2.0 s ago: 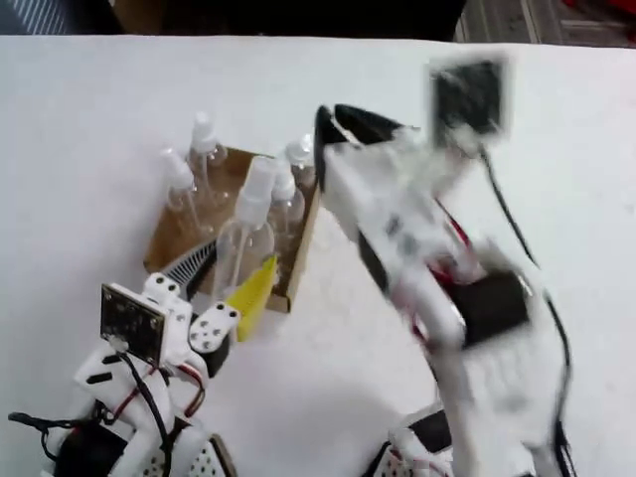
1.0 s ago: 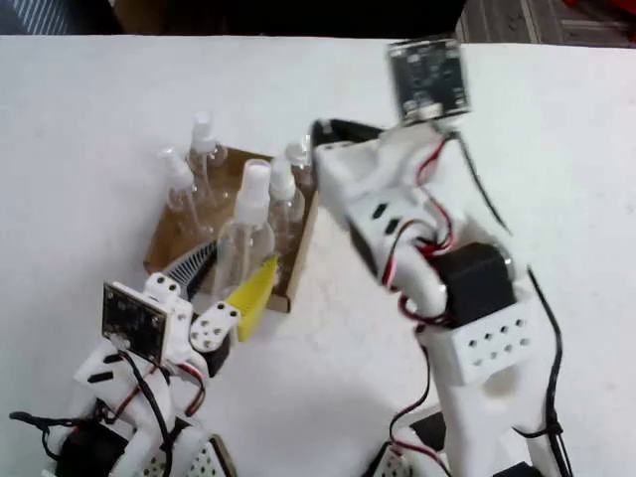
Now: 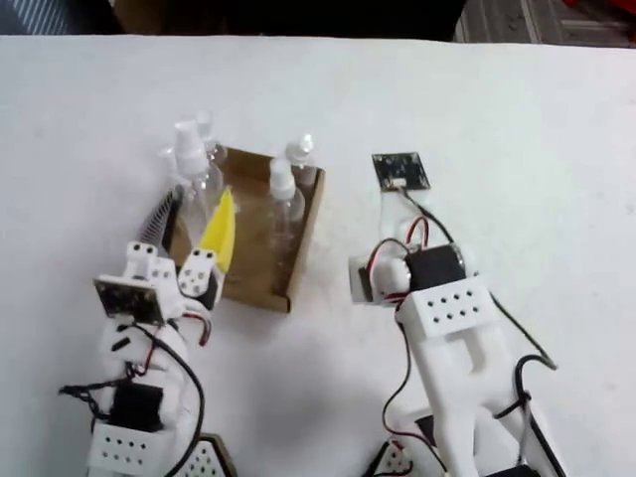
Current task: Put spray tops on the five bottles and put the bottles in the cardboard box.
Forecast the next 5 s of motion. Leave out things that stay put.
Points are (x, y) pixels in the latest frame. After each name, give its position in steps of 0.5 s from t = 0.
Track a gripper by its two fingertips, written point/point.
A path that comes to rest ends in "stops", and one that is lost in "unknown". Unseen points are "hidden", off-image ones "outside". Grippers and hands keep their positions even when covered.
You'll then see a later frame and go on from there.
clear plastic bottle: (202, 210) (229, 220) (257, 231) (284, 241) (144, 271) (90, 301) (88, 314) (82, 316) (75, 318) (73, 326) (76, 335)
white spray top: (193, 159) (223, 168) (254, 176) (284, 185) (125, 217) (62, 250) (56, 262) (44, 258) (31, 253) (25, 259) (25, 262)
left gripper: (179, 187)/(229, 188) (205, 198)/(257, 202) (232, 209)/(286, 216) (258, 221)/(314, 231) (113, 256)/(162, 249) (58, 292)/(103, 276) (56, 307)/(100, 289) (50, 309)/(93, 289) (44, 312)/(87, 291) (45, 320)/(91, 299) (46, 326)/(95, 305)
right gripper: (366, 272)/(390, 265) (364, 274)/(394, 262) (363, 276)/(398, 259) (362, 278)/(402, 256) (365, 278)/(404, 261) (364, 283)/(401, 268) stops

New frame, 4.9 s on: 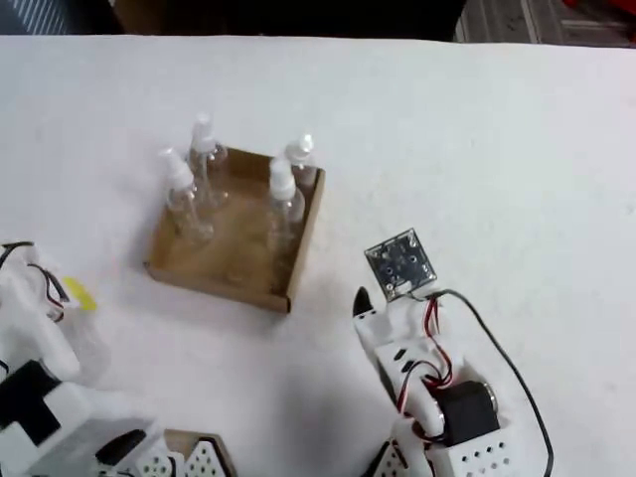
clear plastic bottle: (75, 336) (80, 331) (84, 329) (78, 321) (63, 299) (49, 293) (22, 330) (8, 353) stops
white spray top: (24, 262) (28, 259) (31, 257) (27, 251) (13, 235) (6, 233) (11, 244) (15, 248) stops
left gripper: (48, 327)/(94, 308) (38, 321)/(99, 293) (39, 317)/(100, 286) (42, 304)/(90, 278) (25, 277)/(67, 252) (10, 269)/(50, 243) outside outside outside outside (0, 333)/(29, 303)
right gripper: (362, 287)/(399, 272) (362, 286)/(399, 271) (363, 285)/(400, 270) (362, 286)/(399, 271) (356, 288)/(392, 271) (354, 288)/(390, 271) (328, 282)/(354, 265) (225, 304)/(235, 290) (150, 326)/(161, 311) (173, 339)/(184, 319) (187, 334)/(201, 312)

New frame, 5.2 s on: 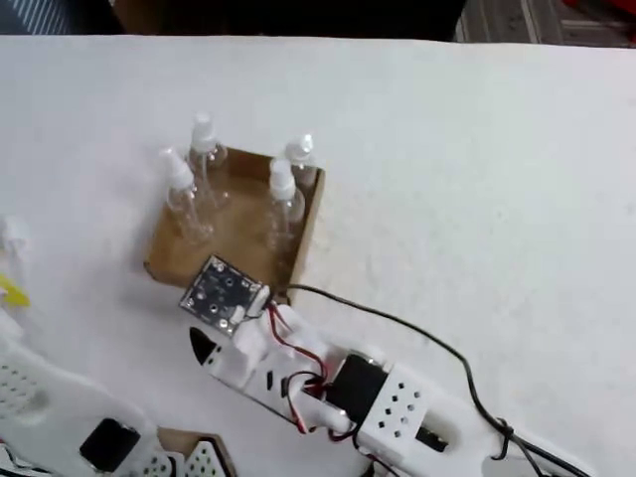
white spray top: (15, 248) (15, 248) (15, 248) (15, 248) (15, 248) (15, 248) (15, 248) (14, 250) (35, 265) (124, 301) (252, 329)
left gripper: (0, 333)/(29, 303) outside outside outside (0, 258)/(19, 232) (0, 251)/(25, 226) (1, 246)/(27, 233) (1, 247)/(25, 238) (25, 265)/(49, 258) (119, 298)/(143, 295) (250, 318)/(271, 325)
right gripper: (191, 327)/(206, 305) (192, 324)/(208, 303) (194, 322)/(210, 300) (196, 319)/(212, 298) (198, 321)/(213, 299) (199, 320)/(214, 299) (199, 321)/(214, 299) (200, 322)/(215, 300) (207, 324)/(221, 302) (271, 304)/(293, 284) (393, 296)/(424, 287)

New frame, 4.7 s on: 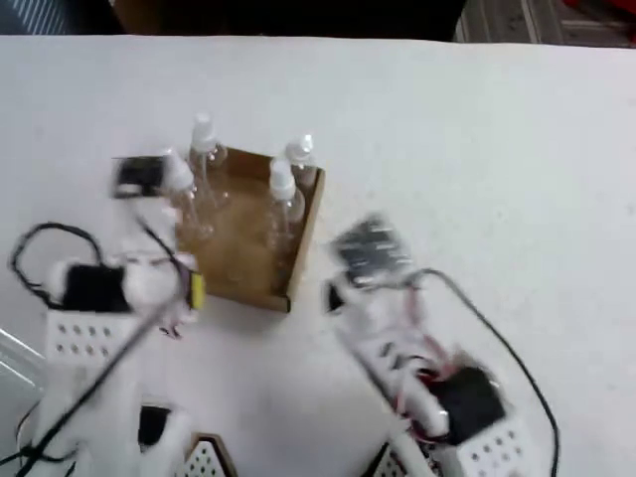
white spray top: (179, 316) (300, 338) (374, 355) (376, 360) (376, 360) (376, 360) (378, 359) (399, 351) (441, 333) (484, 316) (483, 311)
left gripper: (175, 307)/(198, 306) (300, 326)/(320, 337) (374, 334)/(405, 351) (344, 319)/(396, 336) (228, 293)/(286, 302) (100, 277)/(158, 264) (70, 280)/(124, 259) (68, 281)/(121, 259) (70, 284)/(123, 264) (72, 288)/(124, 268) (73, 288)/(126, 269)
right gripper: (329, 283)/(358, 265) (435, 305)/(469, 301) (496, 319)/(533, 323) (481, 316)/(517, 316) (438, 327)/(459, 311) (398, 361)/(390, 328) (393, 370)/(379, 344) (409, 357)/(402, 338) (451, 341)/(448, 321) (493, 324)/(495, 304) (494, 319)/(495, 299)

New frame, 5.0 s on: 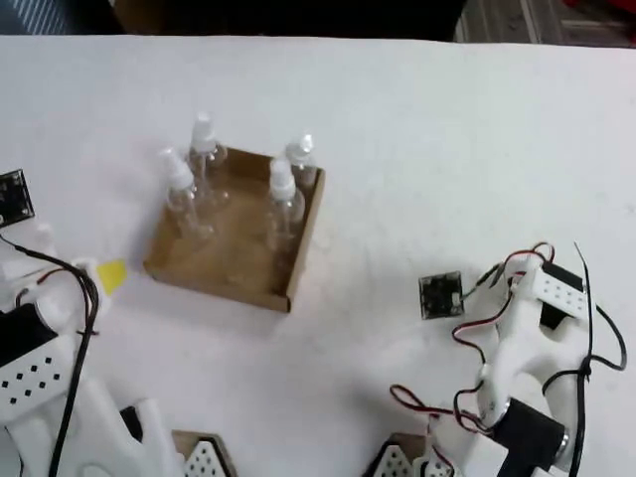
white spray top: (483, 311) (483, 311) (482, 310) (482, 309) (455, 269) (420, 258) (413, 258) (412, 258) (408, 258) stops
left gripper: (73, 288)/(126, 269) (73, 288)/(126, 269) (73, 288)/(126, 269) (75, 294)/(128, 276) (79, 300)/(132, 282) (86, 307)/(139, 290) (87, 309)/(140, 292) (87, 309)/(140, 292) (87, 309)/(140, 292) (79, 306)/(133, 287) (8, 308)/(48, 275)
right gripper: (494, 319)/(495, 299) (503, 316)/(515, 309) (513, 314)/(535, 320) (515, 306)/(538, 314) (479, 262)/(502, 266) (456, 224)/(479, 228) (435, 228)/(458, 235) (415, 239)/(437, 251) (407, 245)/(427, 255) (404, 245)/(423, 254) (402, 246)/(421, 253)

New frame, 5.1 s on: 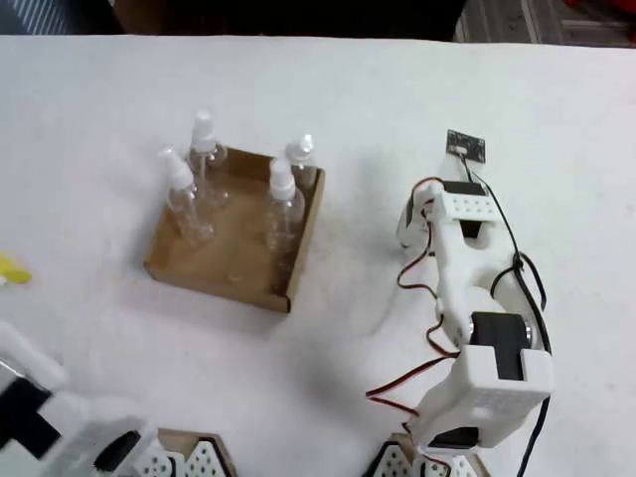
clear plastic bottle: (14, 358) (14, 358) (17, 355) (17, 354) (24, 334) (87, 252) (191, 229) (198, 268) (201, 277) stops
white spray top: (405, 258) (405, 259) (405, 259) (406, 258) (398, 232) (347, 137) (311, 34) (277, 45) (246, 73) (226, 87) (217, 97)
left gripper: (0, 313)/(31, 277) (0, 348)/(21, 312) (0, 354)/(21, 318) (0, 354)/(22, 322) (10, 326)/(33, 297) (62, 218)/(113, 201) (177, 204)/(236, 214) (189, 223)/(248, 242) (193, 227)/(251, 247) stops
right gripper: (401, 246)/(420, 252) (401, 247)/(419, 252) (400, 247)/(419, 252) (401, 245)/(420, 250) (390, 221)/(410, 223) (331, 137)/(356, 127) (287, 23)/(334, 8) (255, 37)/(303, 25) (224, 72)/(267, 53) (203, 90)/(245, 68) (194, 99)/(235, 77)

